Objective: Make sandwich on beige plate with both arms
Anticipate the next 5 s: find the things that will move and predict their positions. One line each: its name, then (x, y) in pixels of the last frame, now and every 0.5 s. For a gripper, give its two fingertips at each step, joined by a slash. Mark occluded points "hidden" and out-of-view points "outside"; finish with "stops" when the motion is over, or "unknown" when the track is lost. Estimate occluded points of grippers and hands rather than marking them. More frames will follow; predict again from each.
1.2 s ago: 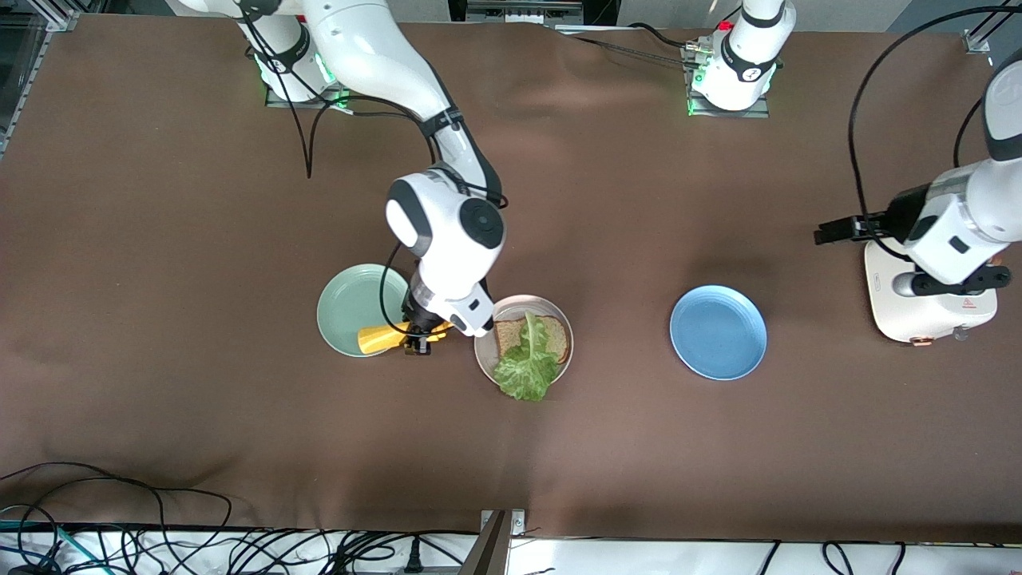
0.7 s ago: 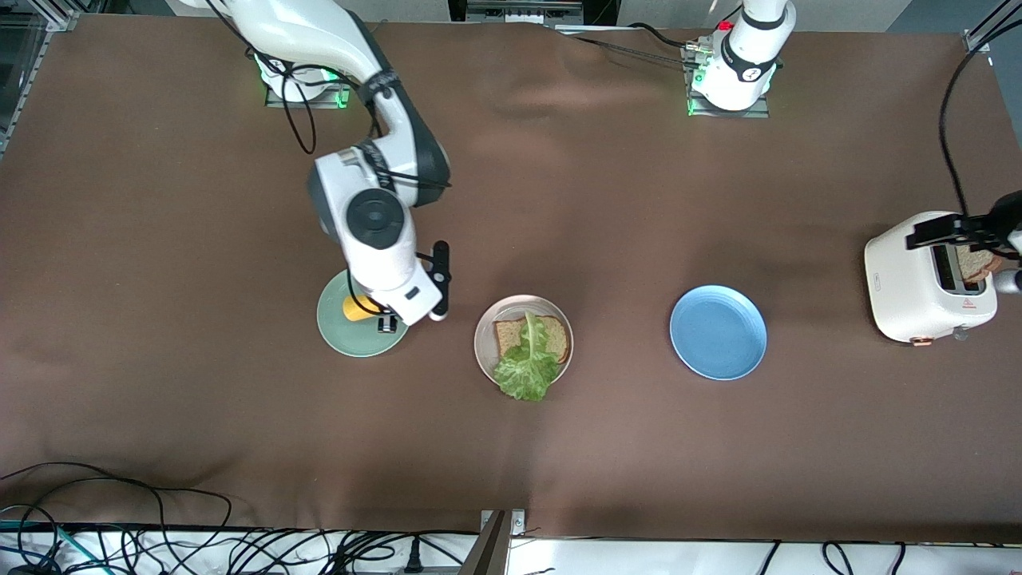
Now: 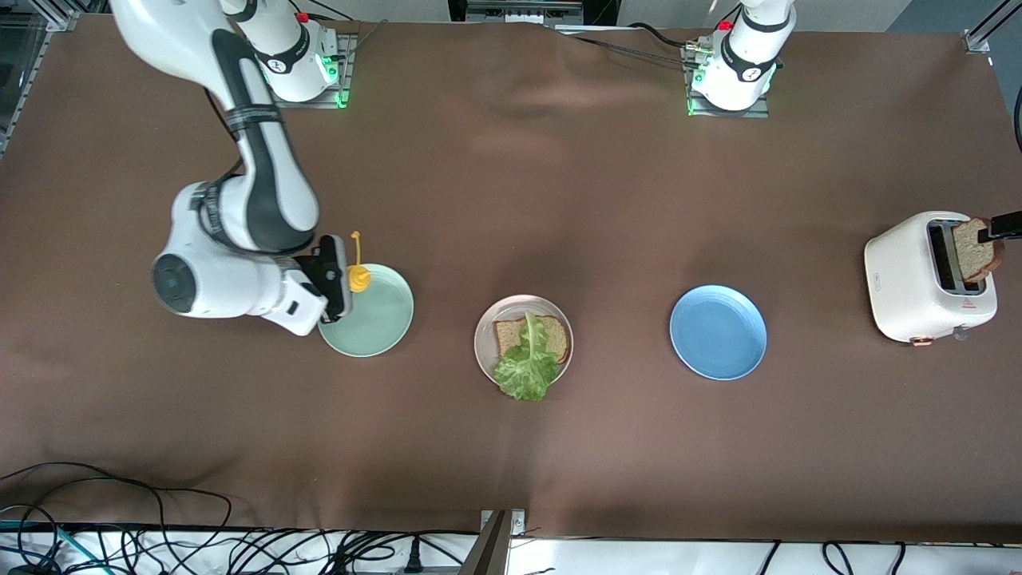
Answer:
yellow mustard bottle: (355, 278) (292, 276) (276, 287) (283, 299) stops
bread slice: (976, 251) (976, 251) (976, 251) (979, 247) (981, 237) (931, 236) (827, 261) (719, 296) (623, 323) (574, 327) (548, 334)
robot's left gripper: (982, 237)/outside (991, 242)/outside (972, 250)/(1004, 257) (974, 250)/(980, 252) (1016, 226)/(1020, 227) (965, 232)/(969, 233) (851, 257)/(852, 256) (736, 302)/(737, 302) (644, 324)/(645, 323) (596, 328)/(596, 327) (568, 332)/(568, 331)
robot's right gripper: (354, 289)/(353, 282) (299, 276)/(297, 268) (286, 293)/(284, 286) (301, 304)/(299, 293) (273, 324)/(272, 285) (222, 320)/(224, 277) (189, 300)/(198, 255) (150, 280)/(174, 241) (141, 260)/(186, 237) (121, 237)/(174, 239) (87, 191)/(144, 194)

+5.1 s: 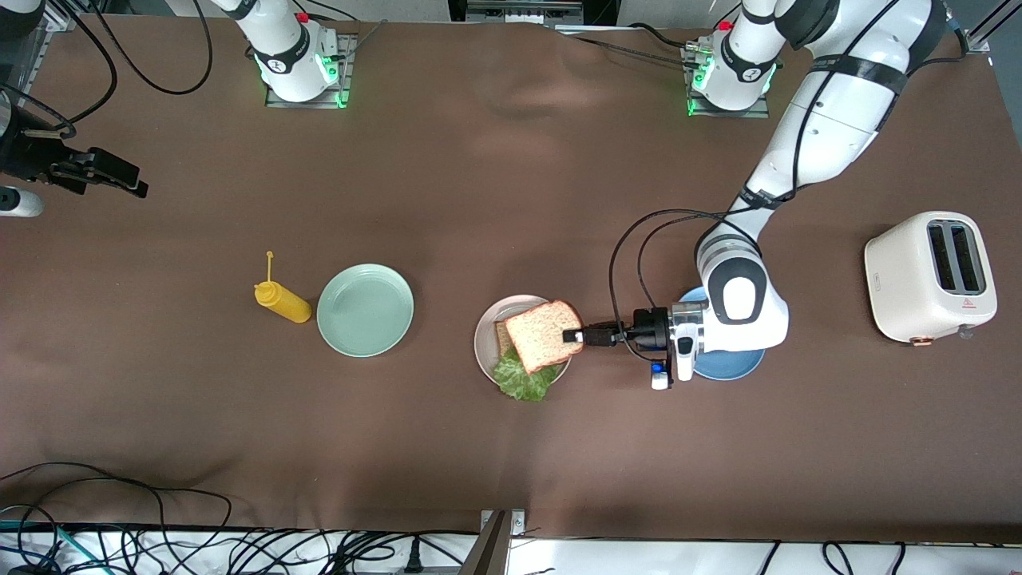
bread slice: (543, 335) (525, 347) stops
robot's left gripper: (563, 336)/(564, 335) (546, 346)/(546, 345) (537, 350)/(540, 347) (564, 370)/(571, 360) (601, 379)/(614, 368) (628, 363)/(658, 352) (705, 326)/(747, 321) (769, 277)/(820, 274) (807, 238)/(865, 237) (817, 215)/(876, 214) (805, 208)/(863, 208)
robot's right gripper: (85, 188)/(141, 192) (61, 188)/(125, 192) (35, 187)/(102, 193) stops

